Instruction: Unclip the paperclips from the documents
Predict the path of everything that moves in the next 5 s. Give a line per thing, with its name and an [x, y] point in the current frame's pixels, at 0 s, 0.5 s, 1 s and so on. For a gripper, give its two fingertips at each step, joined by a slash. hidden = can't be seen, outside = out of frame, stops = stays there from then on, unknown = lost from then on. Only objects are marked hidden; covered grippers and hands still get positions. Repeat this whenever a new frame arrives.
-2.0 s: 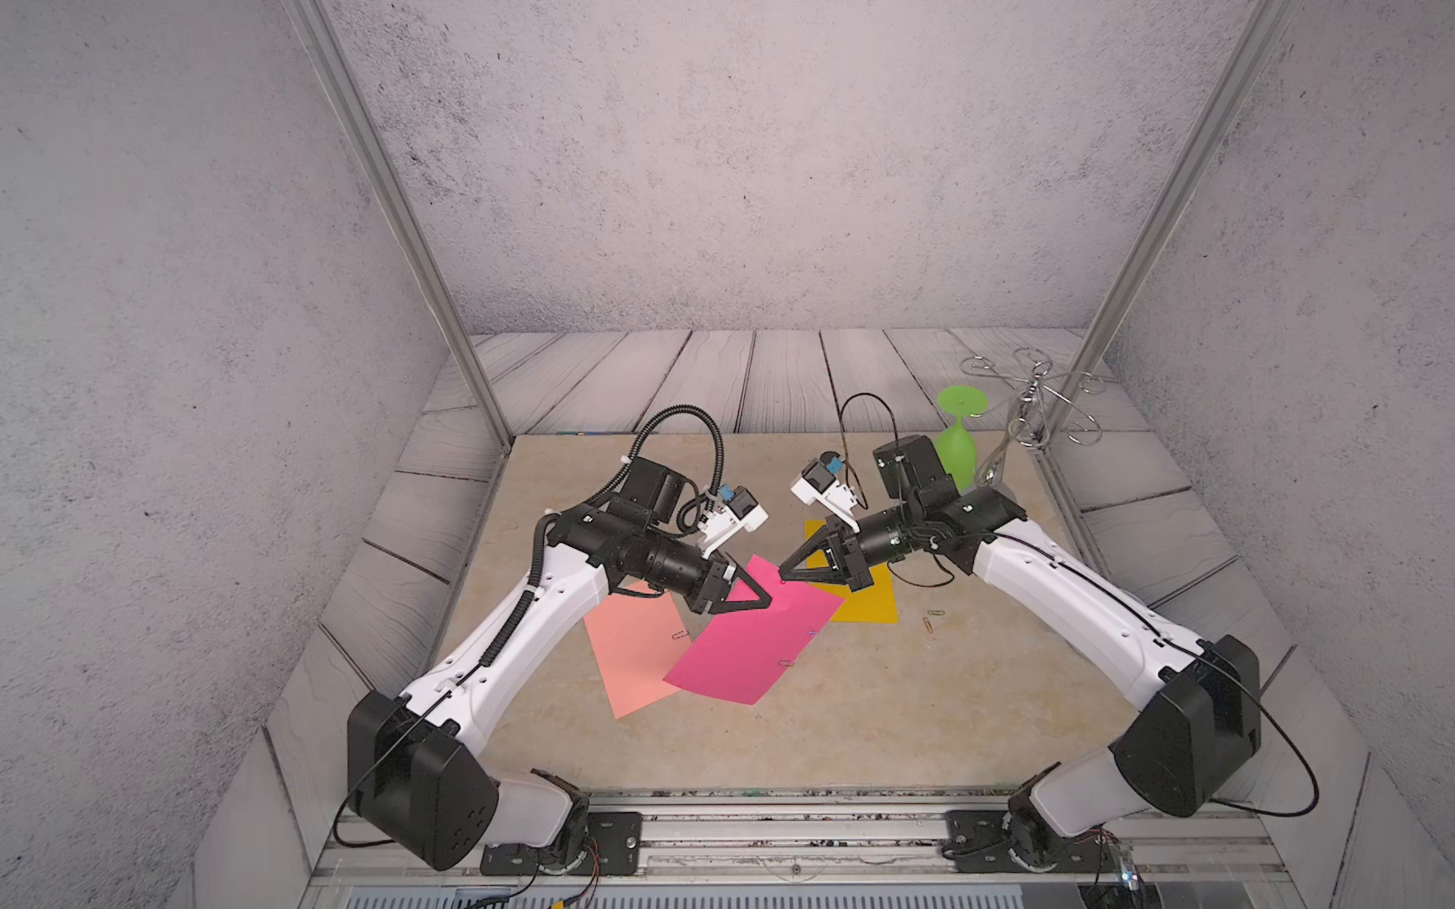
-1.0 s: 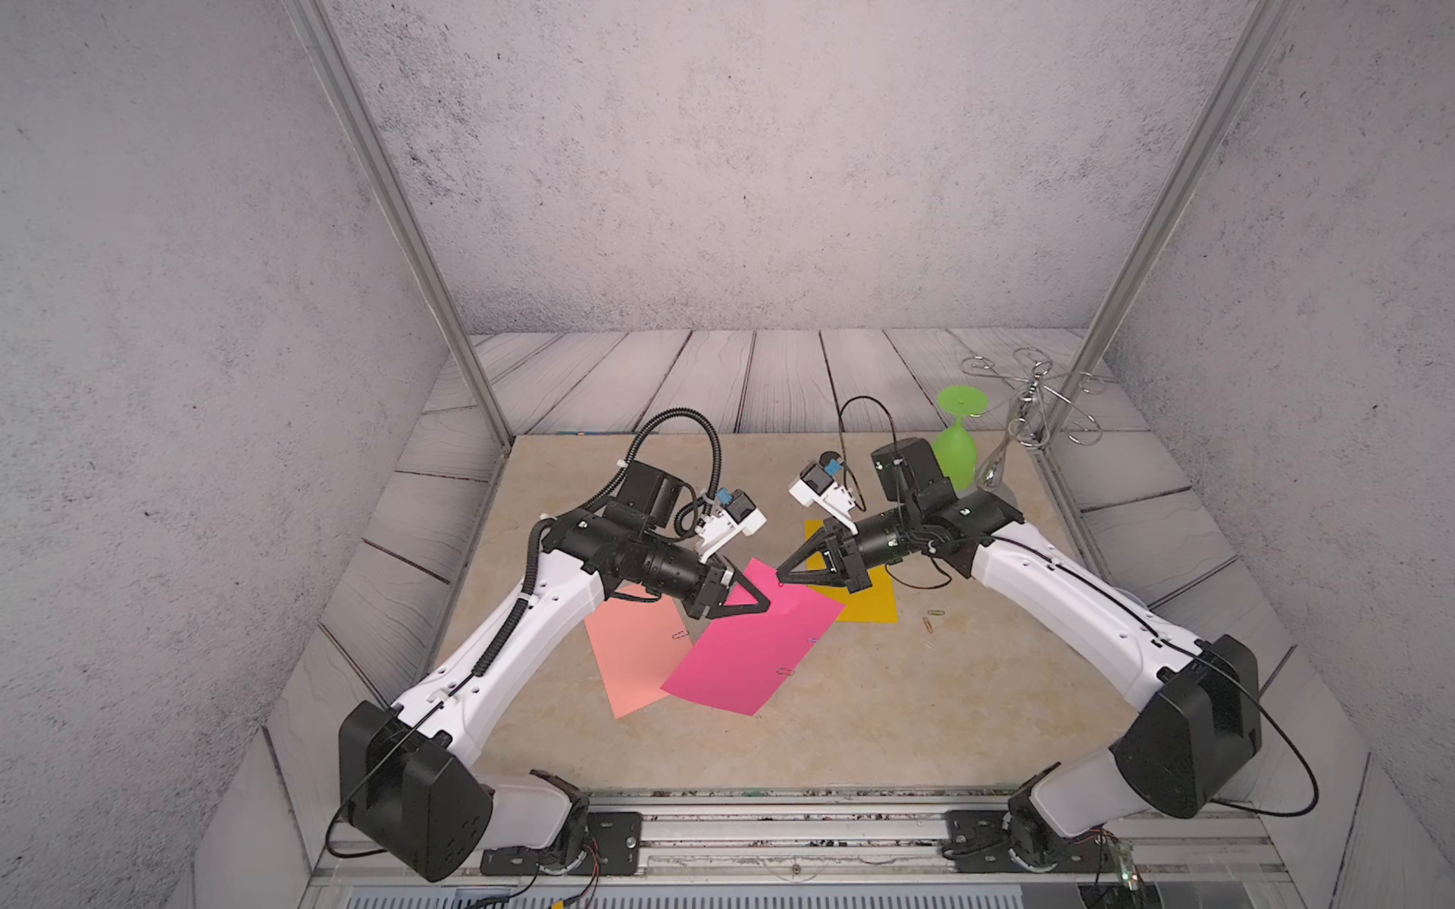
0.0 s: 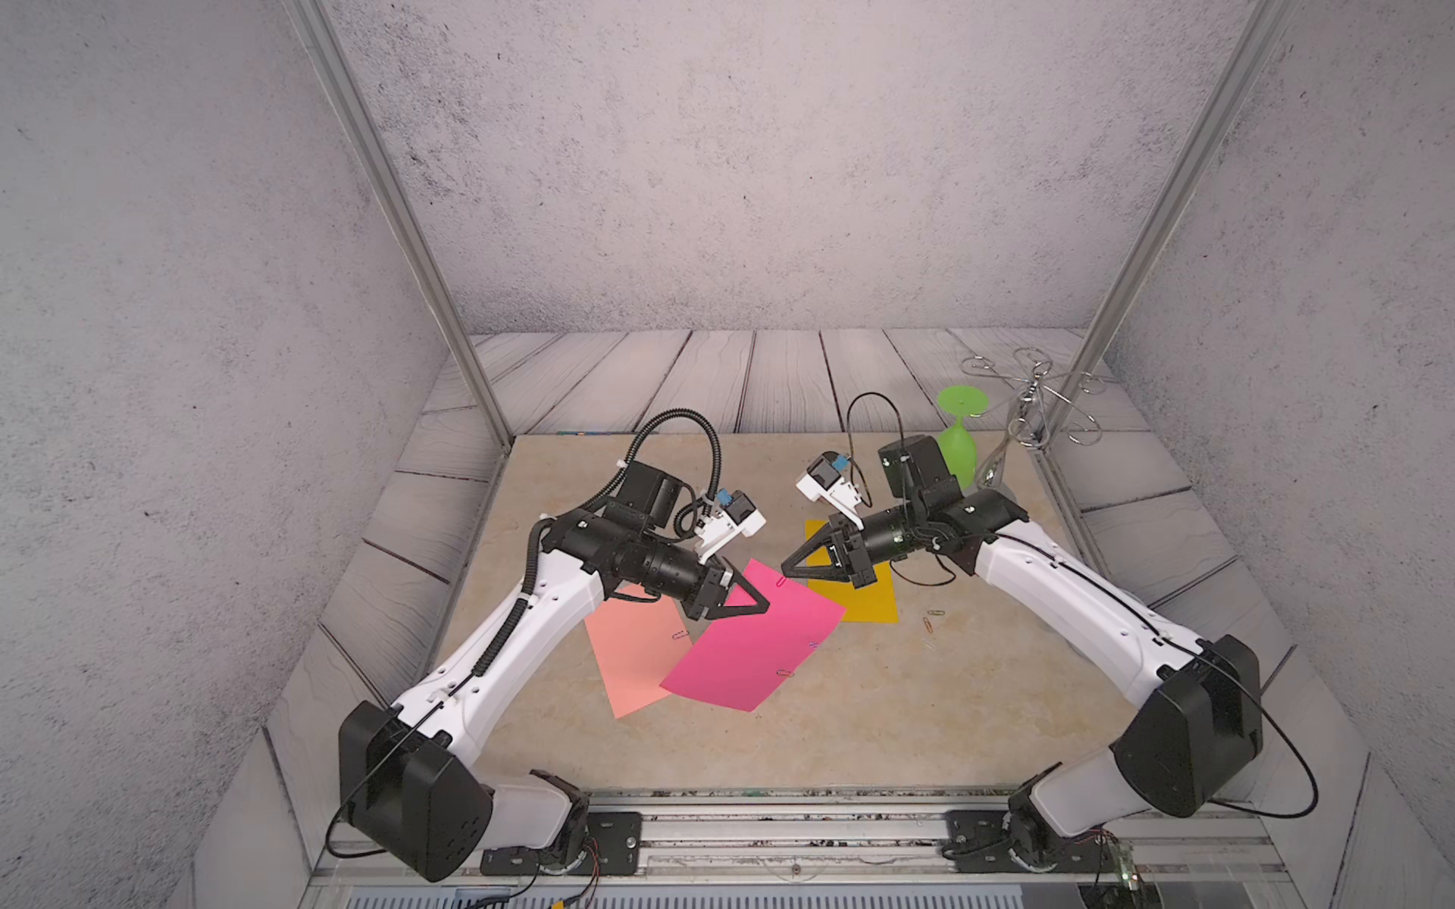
magenta paper sheet: [753, 639] [753, 639] [753, 639] [751, 637] [750, 634] [754, 620] [764, 590] [780, 579] [789, 577] stops
red paperclip: [782, 577] [784, 575] [803, 559] [899, 576] [922, 608] [925, 630] stops
blue paperclip: [809, 641] [809, 641] [809, 641] [806, 635] [805, 633] [808, 618] [817, 582] [832, 569] [842, 567] stops
green paperclip: [784, 673] [784, 673] [782, 670] [778, 665] [778, 662] [782, 648] [793, 614] [811, 602] [822, 601] [833, 616] [837, 609]
robot's left gripper: [767, 607]/[767, 607] [766, 608]/[767, 609] [766, 609]/[766, 610] [765, 606]/[766, 607] [766, 602]/[766, 603] [766, 599]/[766, 600] [770, 560]/[770, 561] [782, 544]/[782, 544] [789, 542]/[790, 542] [789, 542]/[789, 543] [783, 551]/[789, 558]
robot's right gripper: [784, 570]/[784, 570] [786, 569]/[786, 568] [809, 548]/[809, 547] [910, 560]/[910, 561] [931, 607]/[931, 607] [930, 622]/[945, 631] [887, 574]/[911, 572] [848, 568]/[857, 546] [833, 548]/[834, 540] stops

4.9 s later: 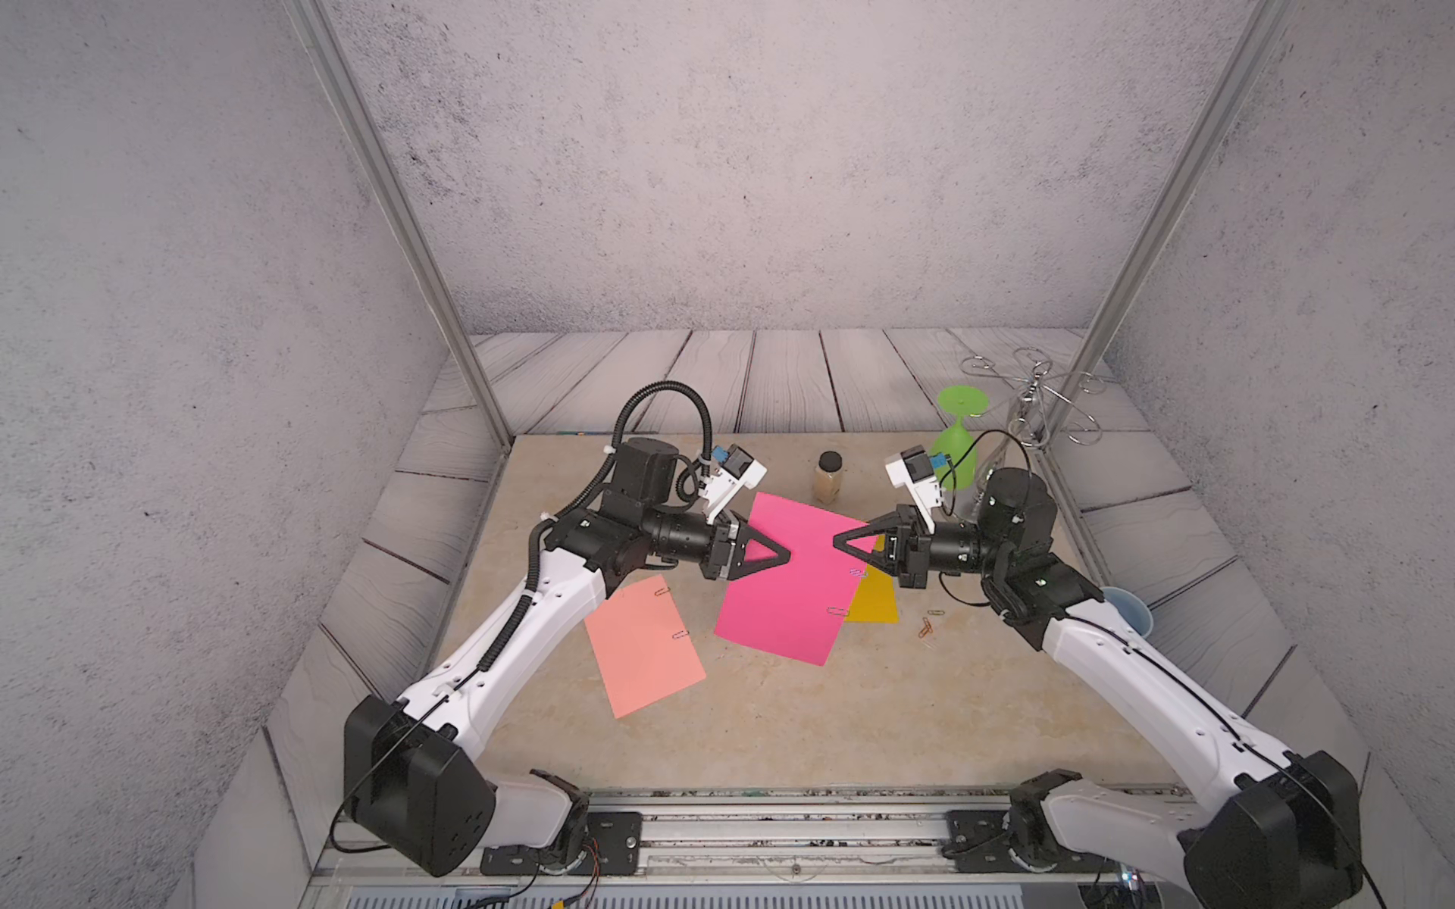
robot's right gripper: [835, 540]/[835, 540] [835, 544]/[835, 541] [832, 569]/[833, 552] [836, 573]/[837, 566] [844, 569]/[844, 565] stops

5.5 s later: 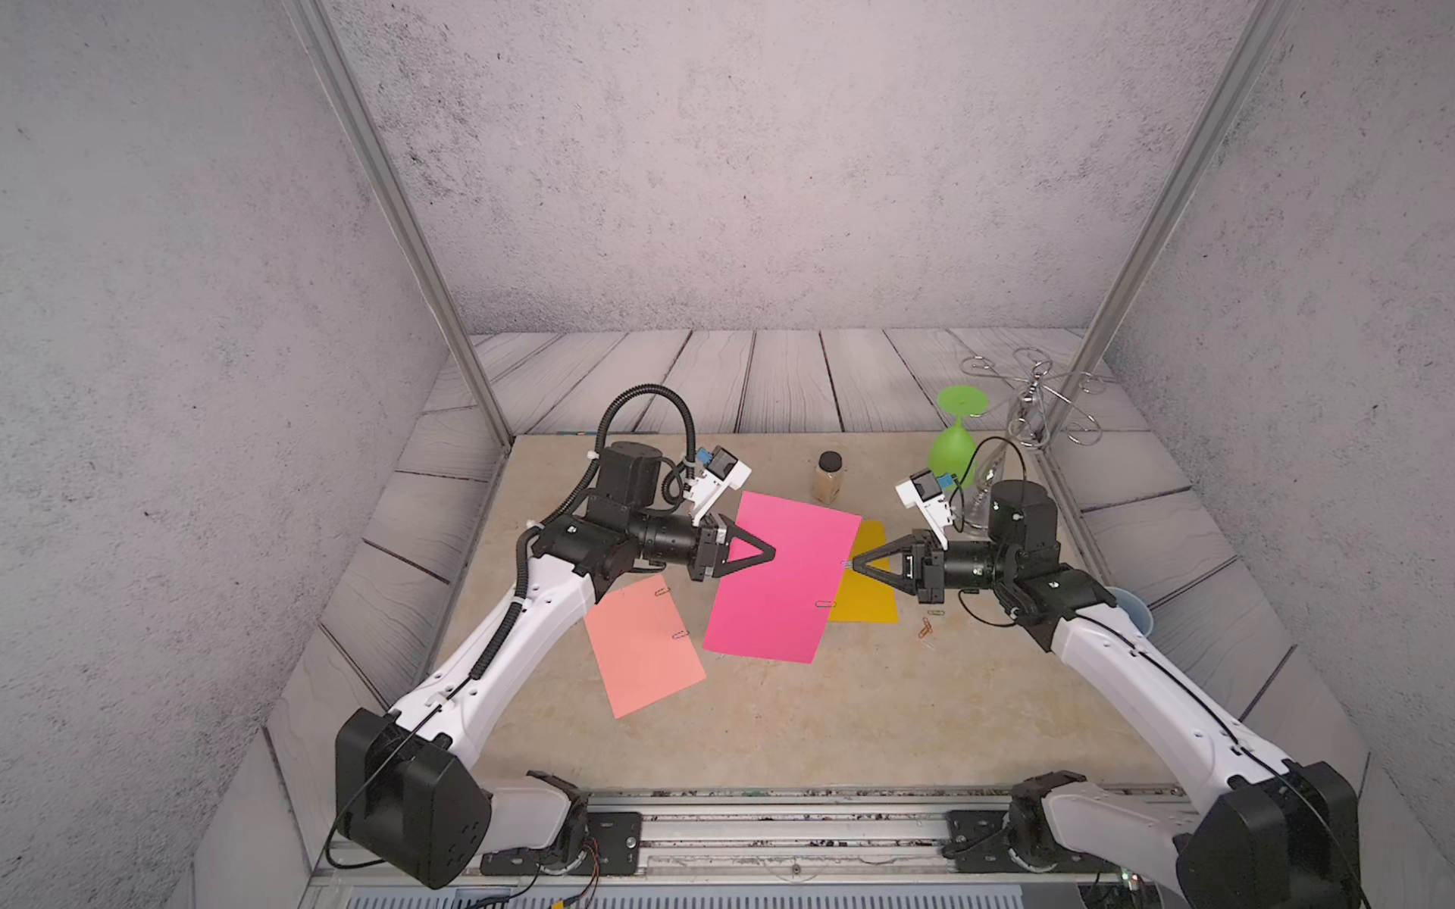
magenta paper sheet: [782, 577] [777, 574] [773, 573] [773, 573] [773, 573] [775, 571] [784, 567] [805, 568] stops
blue paperclip: [848, 564] [868, 567] [911, 590] [935, 626] [943, 647] stops
green paperclip: [823, 604] [814, 599] [810, 599] [809, 600] [809, 600] [811, 596] [821, 592] [843, 598] [852, 605] stops
robot's left gripper: [773, 552]/[774, 552] [770, 553]/[770, 554] [766, 552]/[767, 552] [766, 553]/[766, 554] [765, 554]/[766, 554] [767, 553]/[767, 553] [775, 548]/[775, 548] [802, 549]/[802, 549] stops
robot's right gripper: [854, 564]/[854, 563] [868, 566]/[869, 565] [920, 581]/[921, 581] [941, 628]/[942, 628] [944, 637]/[952, 644] [911, 597]/[931, 608] [863, 576]/[880, 564] [838, 576]/[845, 553] [838, 563]/[838, 556] stops

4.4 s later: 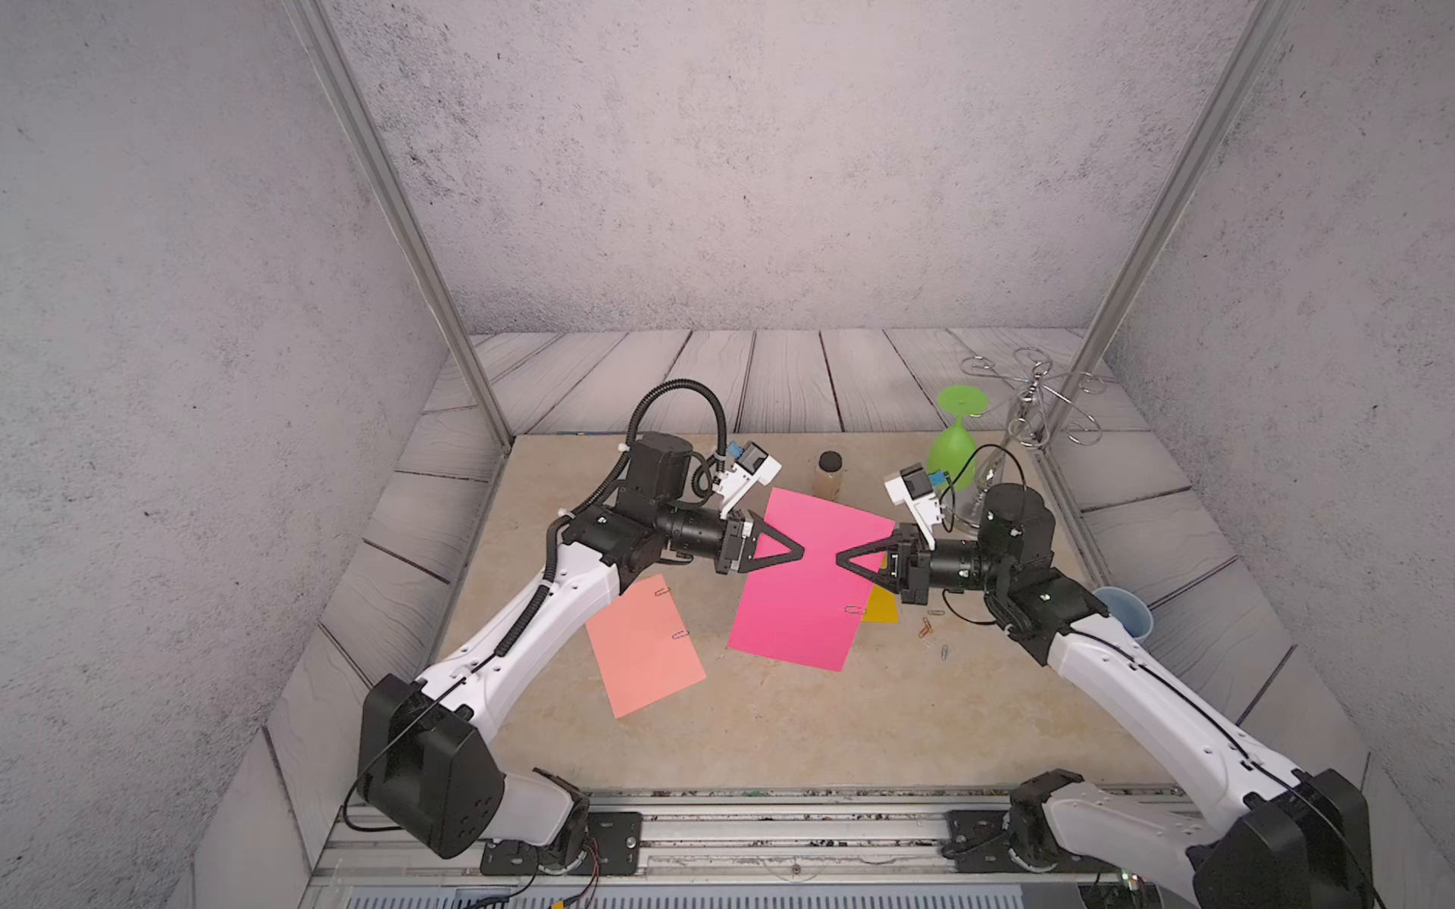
robot's right gripper: [838, 558]/[838, 557] [838, 553]/[838, 553] [844, 545]/[844, 545] [848, 537]/[849, 536] [846, 550]/[850, 537] [847, 580]/[848, 571] stops

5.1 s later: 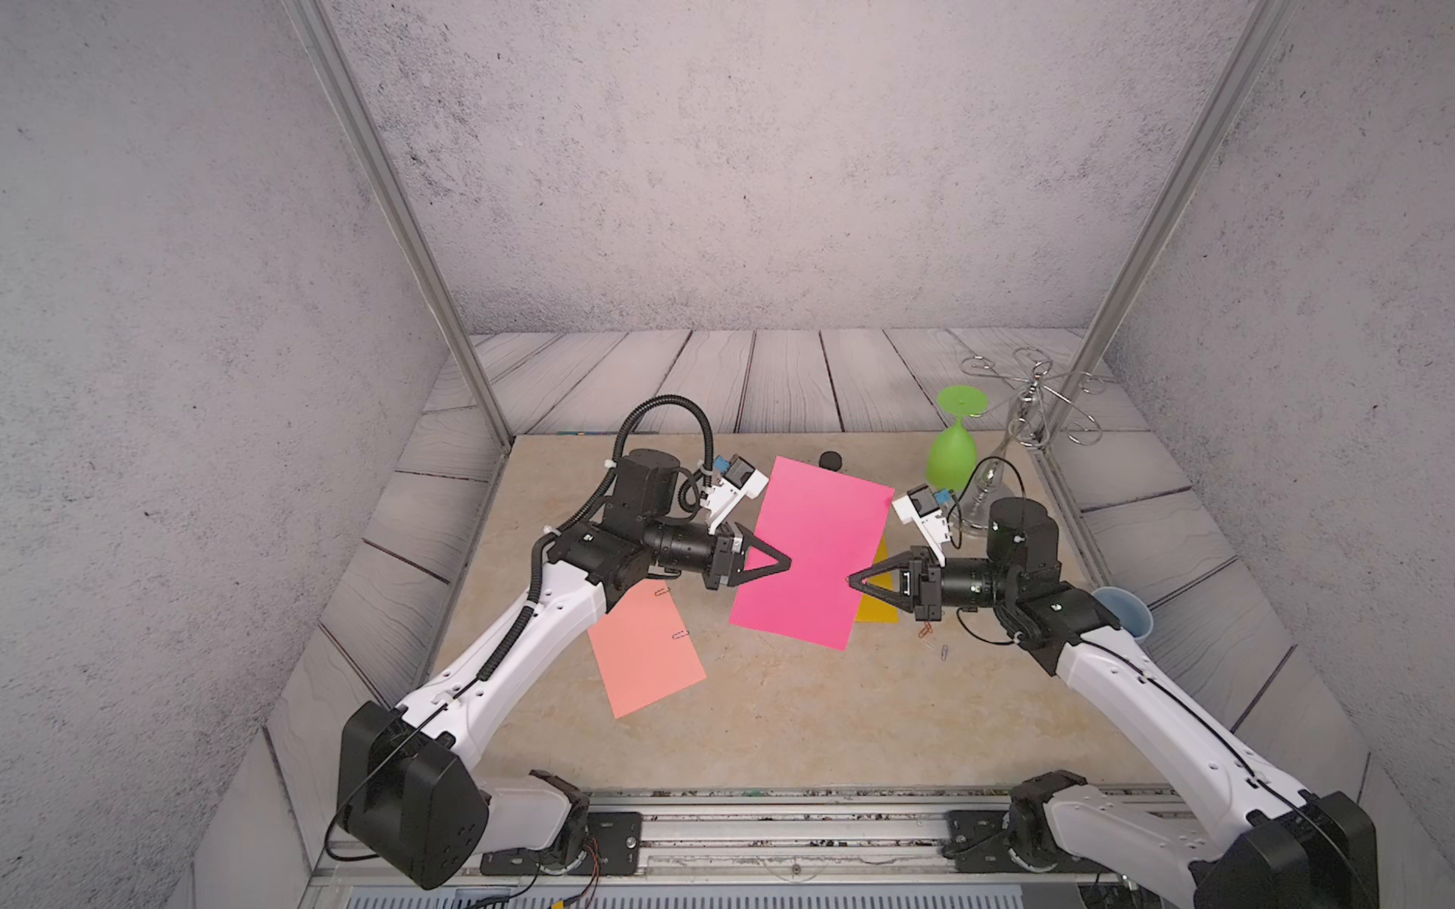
green paperclip: [850, 584] [852, 584] [852, 584] [853, 584] [854, 583] [856, 580] [872, 591] [922, 638] [938, 659] stops
robot's left gripper: [788, 561]/[789, 562] [789, 562]/[789, 562] [788, 562]/[789, 562] [788, 562]/[789, 563] [788, 563]/[789, 563] [786, 561]/[786, 562] [781, 559]/[781, 559] [783, 556]/[783, 557] [782, 558]/[783, 558] [787, 559]/[787, 559] [814, 545]/[814, 545]
robot's right gripper: [852, 579]/[852, 579] [853, 580]/[853, 579] [854, 579]/[854, 579] [855, 579]/[855, 579] [855, 579]/[856, 578] [859, 579]/[860, 578] [871, 581]/[871, 581] [931, 640]/[932, 641] [943, 661]/[944, 661] [941, 660]/[953, 668] [943, 626]/[964, 641]

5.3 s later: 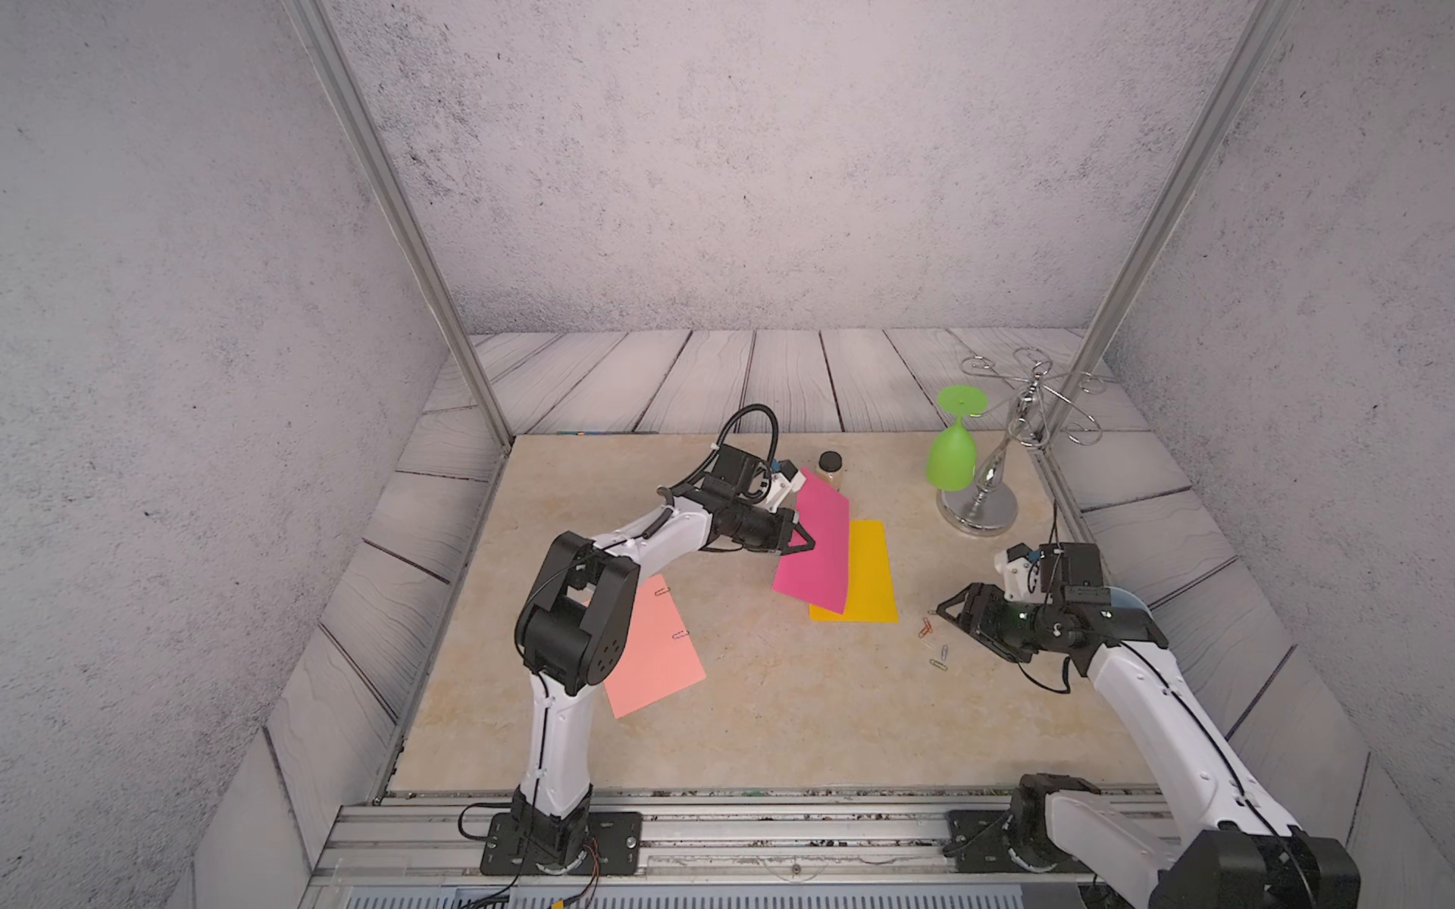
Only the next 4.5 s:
salmon paper sheet: [643, 645] [643, 645] [643, 645] [643, 645] [643, 645] [665, 652] [705, 664] [726, 664] stops
grey paperclip: [680, 634] [680, 634] [680, 634] [680, 634] [680, 634] [702, 643] [743, 661] [764, 661] stops
dark paperclip: [662, 593] [662, 593] [662, 593] hidden hidden hidden hidden hidden hidden [753, 611]
robot's left gripper: [814, 545]/[815, 545] [787, 568]/[788, 567] [750, 562]/[778, 561] [677, 574]/[712, 575] [636, 614]/[662, 611] [654, 630]/[671, 628] [716, 648]/[730, 650] [739, 637]/[760, 640] [668, 633]/[690, 630] [662, 642]/[683, 636]
robot's right gripper: [940, 610]/[967, 629] [938, 604]/[965, 624] [937, 604]/[965, 624] [929, 603]/[958, 624] [918, 604]/[947, 623] [917, 607]/[947, 625] [902, 607]/[931, 623] [859, 630]/[890, 640] [788, 633]/[822, 633] [749, 634]/[784, 632]

